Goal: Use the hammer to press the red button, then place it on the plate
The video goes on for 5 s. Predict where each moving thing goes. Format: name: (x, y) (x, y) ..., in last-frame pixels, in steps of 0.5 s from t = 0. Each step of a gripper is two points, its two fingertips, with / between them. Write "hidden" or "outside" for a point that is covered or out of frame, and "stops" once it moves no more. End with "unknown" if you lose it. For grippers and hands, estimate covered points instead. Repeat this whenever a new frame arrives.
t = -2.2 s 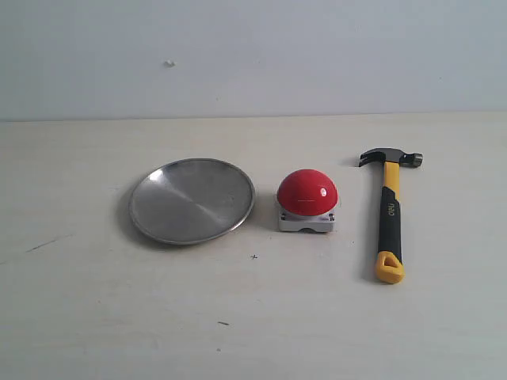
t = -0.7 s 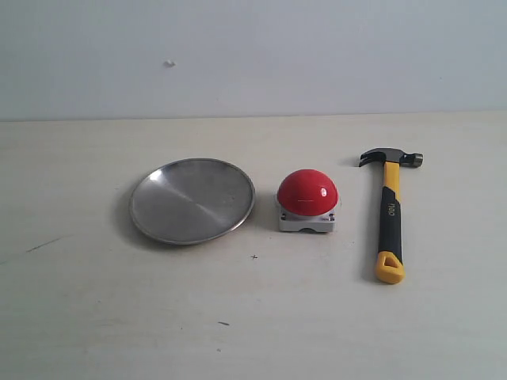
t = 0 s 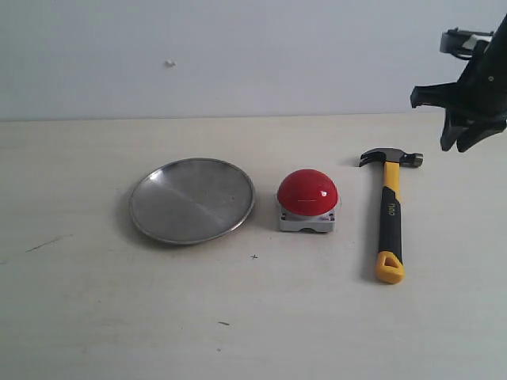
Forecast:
black and yellow claw hammer: (391, 212) (391, 212) (391, 212) (391, 212) (391, 212) (391, 212) (391, 212) (391, 212) (391, 212) (393, 212) (405, 216)
robot's right gripper: (440, 148)/(460, 151) (402, 162)/(436, 168) (373, 166)/(406, 173) (375, 166)/(408, 174) (375, 165)/(408, 173) (376, 169)/(409, 177) (375, 166)/(408, 174) (373, 176)/(405, 184) (379, 177)/(398, 181) (379, 176)/(398, 180) (377, 171)/(396, 172)

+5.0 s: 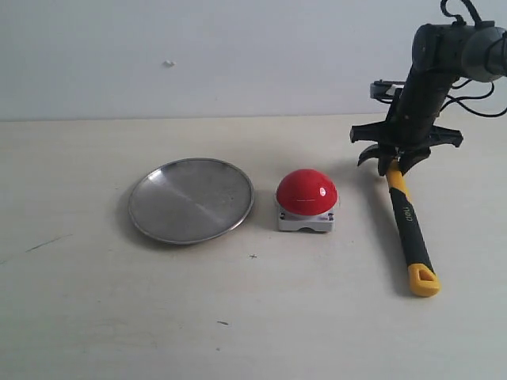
black and yellow claw hammer: (405, 216) (403, 226) (370, 223) (337, 221) (316, 214) (318, 201) (321, 191) (322, 189) (322, 191) (323, 192) (319, 194)
robot's right gripper: (377, 171)/(396, 172) (374, 169)/(393, 173) (376, 160)/(390, 169) (345, 162)/(353, 174) (346, 148)/(351, 162) (354, 124)/(360, 138) (359, 111)/(364, 125) (359, 111)/(364, 125) stops

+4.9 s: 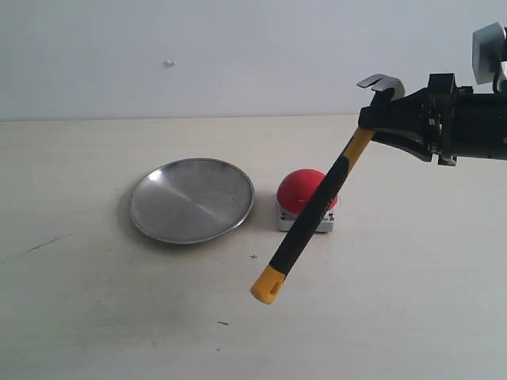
black and yellow claw hammer: (323, 192) (303, 203) (287, 208) (289, 194) (290, 193) (290, 193) (291, 193) (291, 193) (290, 193) (290, 191) (293, 181)
robot's left gripper: outside outside (72, 171)/(72, 171) (133, 183)/(144, 202) (183, 191)/(211, 215) (237, 220)/(269, 245) (257, 232)/(289, 260) (276, 240)/(308, 269) (271, 234)/(297, 256) (268, 241)/(295, 263) (276, 231)/(291, 242)
robot's right gripper: (358, 115)/(364, 128) (357, 113)/(362, 126) (314, 119)/(320, 131) (315, 114)/(322, 125) (315, 114)/(322, 126) (315, 114)/(322, 126) (316, 116)/(324, 127) (317, 116)/(324, 127) (317, 116)/(324, 127) (317, 116)/(324, 127) (319, 110)/(326, 124)

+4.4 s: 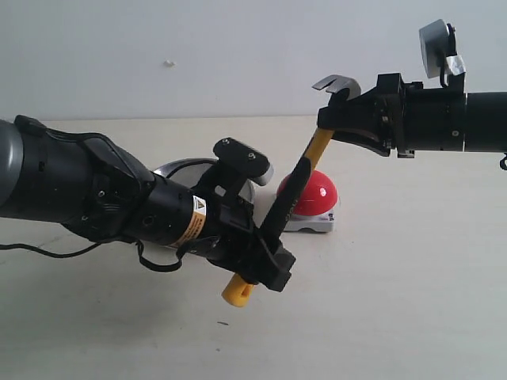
black and yellow claw hammer: (289, 193) (292, 183) (296, 173) (299, 166) (303, 160) (301, 157) (297, 154) (294, 151) (283, 137) (263, 115) (231, 93)
robot's left gripper: (266, 242)/(295, 266) (276, 239)/(290, 250) (279, 214)/(294, 225) (280, 212)/(295, 223) (278, 209)/(293, 220) (278, 201)/(293, 212) (274, 197)/(290, 207) (273, 195)/(289, 204) (274, 184)/(290, 193) (269, 173)/(285, 178) (217, 133)/(232, 140)
robot's right gripper: (317, 116)/(324, 127) (318, 114)/(326, 127) (317, 116)/(327, 133) (314, 121)/(328, 144) (312, 121)/(322, 146) (366, 105)/(375, 133) (422, 173)/(422, 173) outside outside stops

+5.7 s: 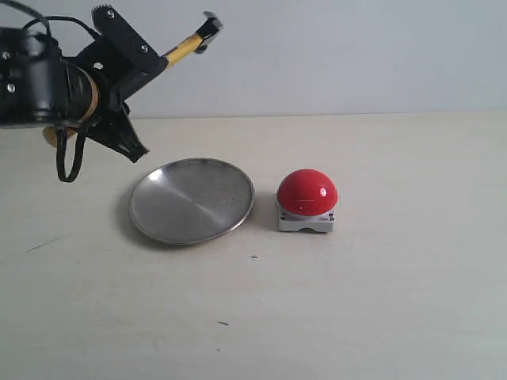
black and yellow claw hammer: (135, 82) (197, 132) (265, 168) (265, 181) (263, 186) (259, 194) (262, 209) (270, 210) (273, 186) (274, 205) (267, 148)
robot's left gripper: (101, 98)/(116, 113) (159, 167)/(177, 174) (257, 227)/(278, 235) (243, 223)/(265, 230) (257, 231)/(278, 238) (254, 230)/(276, 234) (245, 252)/(267, 257) (257, 254)/(279, 261) (251, 246)/(273, 253) (269, 196)/(292, 202) (264, 184)/(287, 191)

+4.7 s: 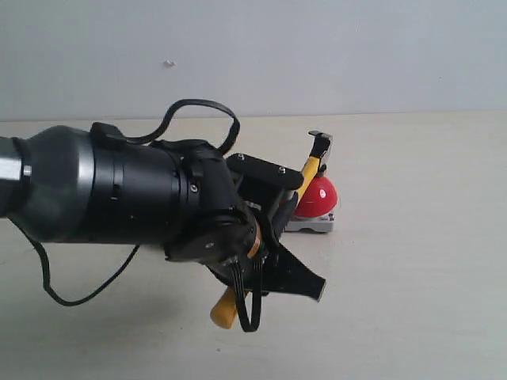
black and yellow claw hammer: (275, 227) (262, 95) (193, 141) (180, 101) (166, 74) (149, 97) (151, 128) (153, 158) (160, 174) (175, 174) (189, 178)
robot's left gripper: (255, 269)/(274, 278) (249, 146)/(271, 148) (196, 185)/(214, 182) (195, 134)/(213, 130) (191, 132)/(207, 126) (176, 146)/(185, 136) (175, 181)/(184, 171) (173, 194)/(182, 183) (184, 202)/(191, 188) (190, 200)/(196, 186) (215, 202)/(221, 188)

